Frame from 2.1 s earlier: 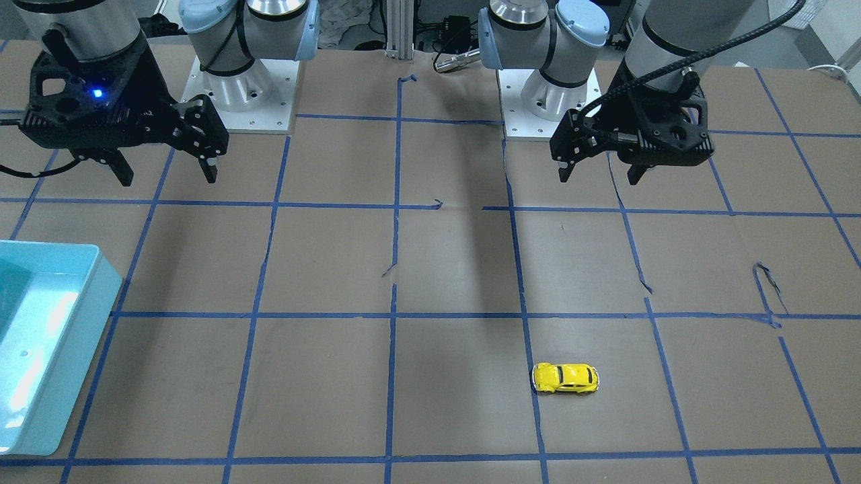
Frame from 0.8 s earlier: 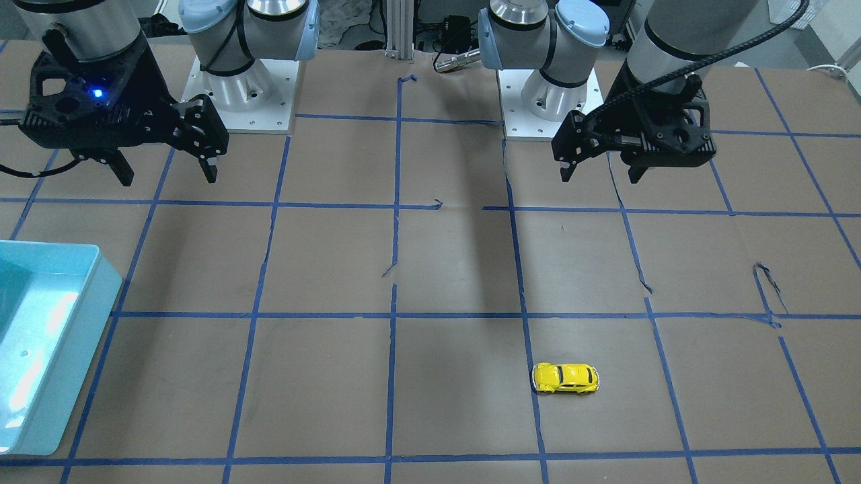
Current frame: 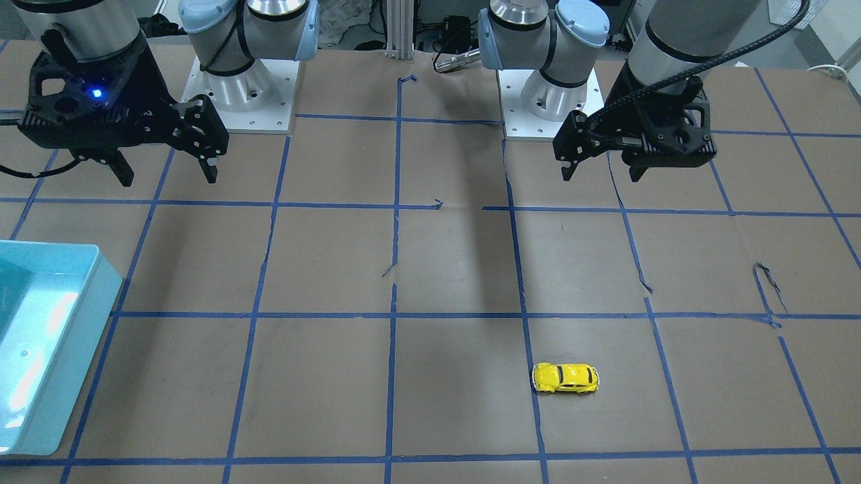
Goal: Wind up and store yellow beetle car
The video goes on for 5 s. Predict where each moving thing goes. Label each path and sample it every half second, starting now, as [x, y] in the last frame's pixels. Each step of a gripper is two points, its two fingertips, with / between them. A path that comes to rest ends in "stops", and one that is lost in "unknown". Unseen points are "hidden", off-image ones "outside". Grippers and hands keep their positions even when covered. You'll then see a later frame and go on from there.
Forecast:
robot's left gripper: [629, 174]/[567, 174] [628, 174]/[567, 174] [628, 172]/[566, 172] [627, 181]/[566, 181] [636, 209]/[579, 222] [616, 240]/[590, 281] [591, 292]/[585, 341] [584, 323]/[584, 373] [580, 336]/[581, 386] [576, 348]/[581, 397] [575, 350]/[581, 398]

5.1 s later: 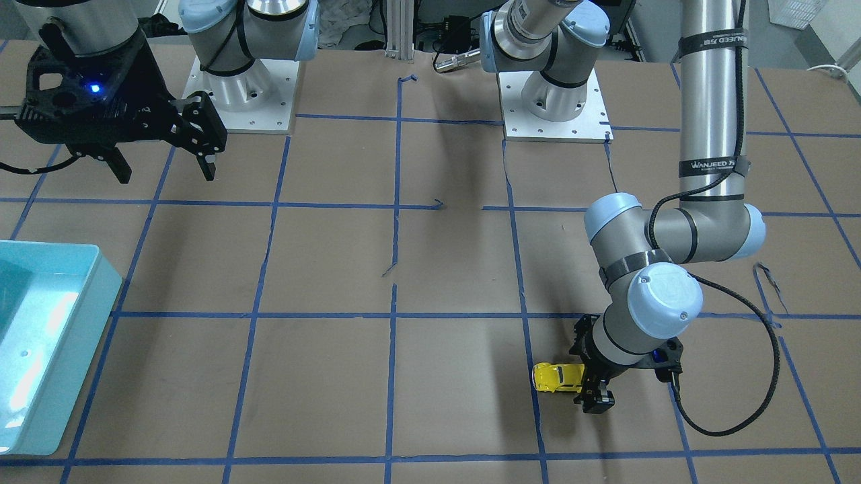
yellow beetle toy car: [565, 378] [555, 378] [546, 379] [531, 378] [512, 375] [528, 377] [552, 380] [579, 382] [609, 384] [622, 387] [635, 390]
robot's left gripper: [575, 352]/[581, 398] [574, 365]/[577, 389] [555, 367]/[558, 391] [524, 361]/[527, 385] [519, 362]/[521, 386] [528, 364]/[530, 388] [554, 368]/[557, 391] [589, 369]/[592, 392] [625, 369]/[629, 393] [645, 368]/[650, 391] [661, 369]/[667, 392]

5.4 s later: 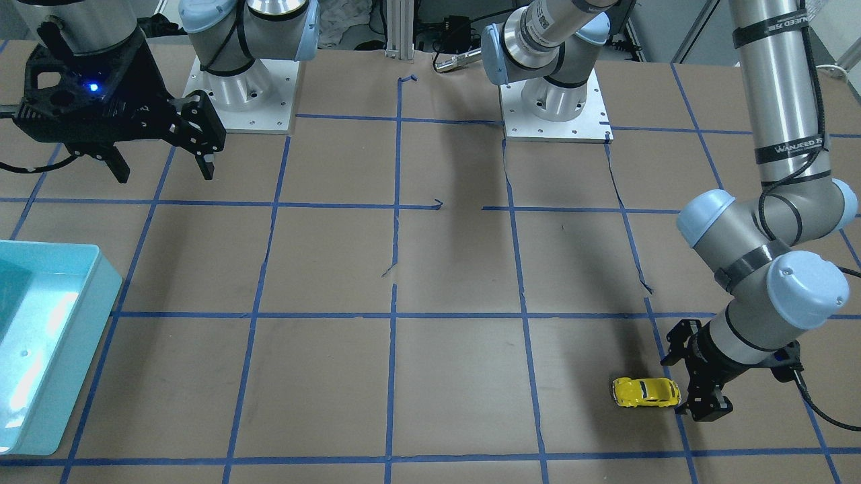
yellow beetle toy car: [646, 393] [646, 393] [646, 393] [645, 392] [644, 392] [643, 391] [615, 393] [578, 389] [541, 381] [558, 382] [577, 384]
robot's left gripper: [667, 364]/[681, 406] [666, 359]/[683, 411] [655, 357]/[669, 408] [642, 357]/[655, 407] [641, 362]/[653, 408] [643, 376]/[649, 400] [601, 381]/[606, 406] [537, 373]/[539, 397] [538, 369]/[539, 393] [556, 371]/[557, 395] [571, 372]/[573, 396]

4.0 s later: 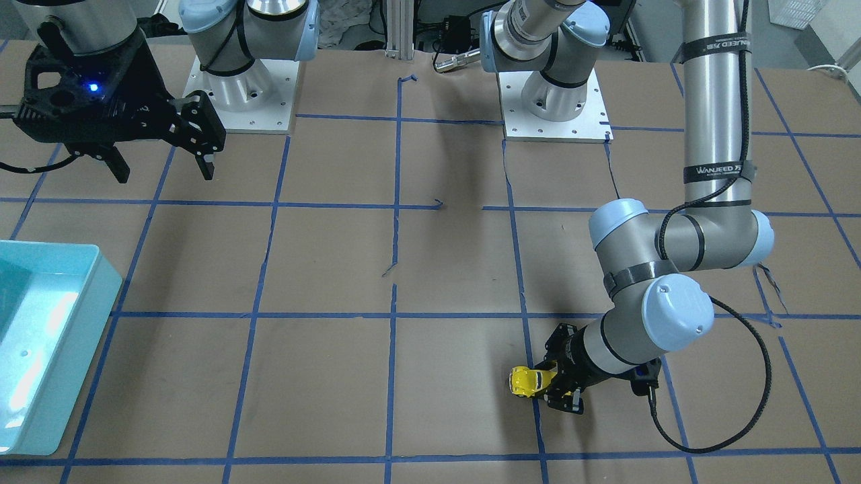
yellow beetle toy car: [540, 380] [558, 382] [577, 384] [597, 386] [617, 385] [635, 385] [508, 386] [382, 388] [255, 390] [188, 393] [124, 395]
robot's left gripper: [538, 369]/[540, 393] [557, 371]/[558, 395] [572, 372]/[574, 396] [597, 373]/[601, 396] [621, 372]/[627, 396] [637, 368]/[643, 395] [644, 355]/[657, 406] [666, 355]/[657, 404] [671, 324]/[628, 353] [676, 255]/[620, 270] [676, 225]/[616, 232]

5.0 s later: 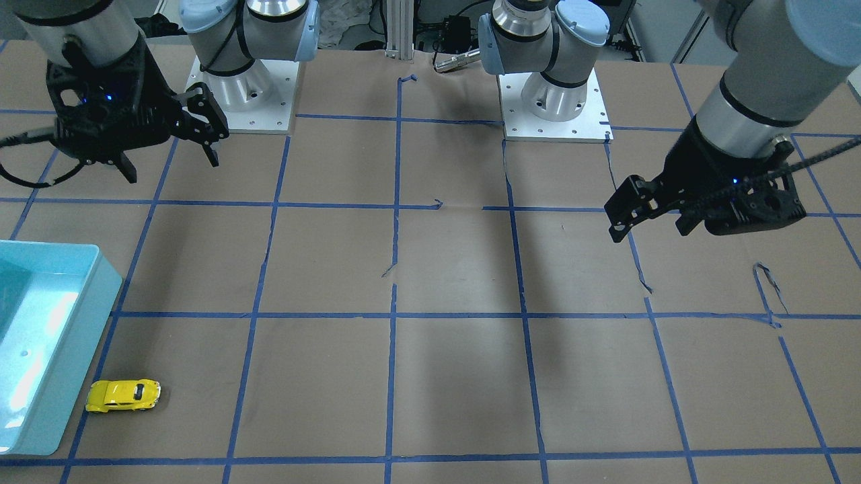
yellow beetle toy car: [124, 395] [124, 395] [124, 395] [124, 395] [124, 395] [124, 395] [124, 395] [124, 394] [121, 378] [81, 350] [59, 350]
robot's left gripper: [676, 226]/[616, 233] [657, 183]/[592, 183] [644, 180]/[579, 178] [639, 169]/[574, 167] [640, 170]/[575, 167] stops
robot's right gripper: [212, 164]/[138, 181] [139, 231]/[74, 272] [118, 319]/[75, 375] [131, 353]/[106, 410] [137, 371]/[121, 426] [141, 369]/[130, 421] [140, 370]/[129, 417] [127, 376]/[116, 404] [124, 361]/[111, 387] [55, 325]/[37, 353] outside

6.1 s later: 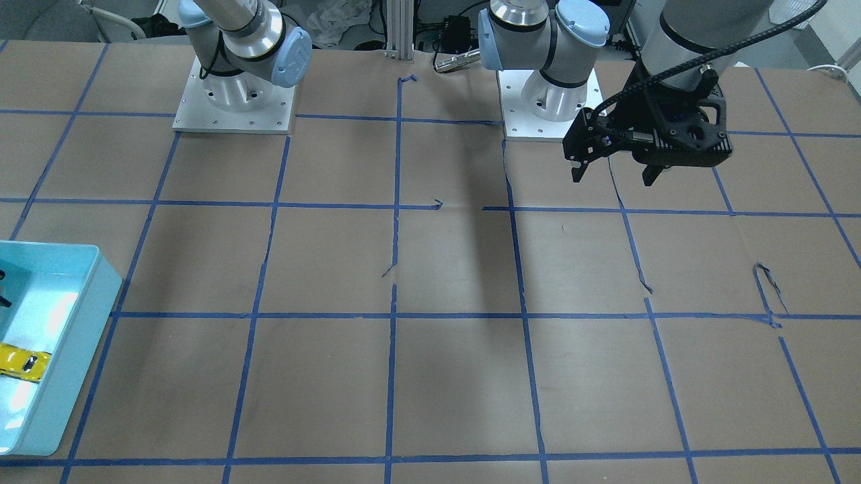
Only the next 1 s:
robot's right gripper: [9, 310]/outside [121, 258]/[57, 303] [263, 195]/[187, 206]

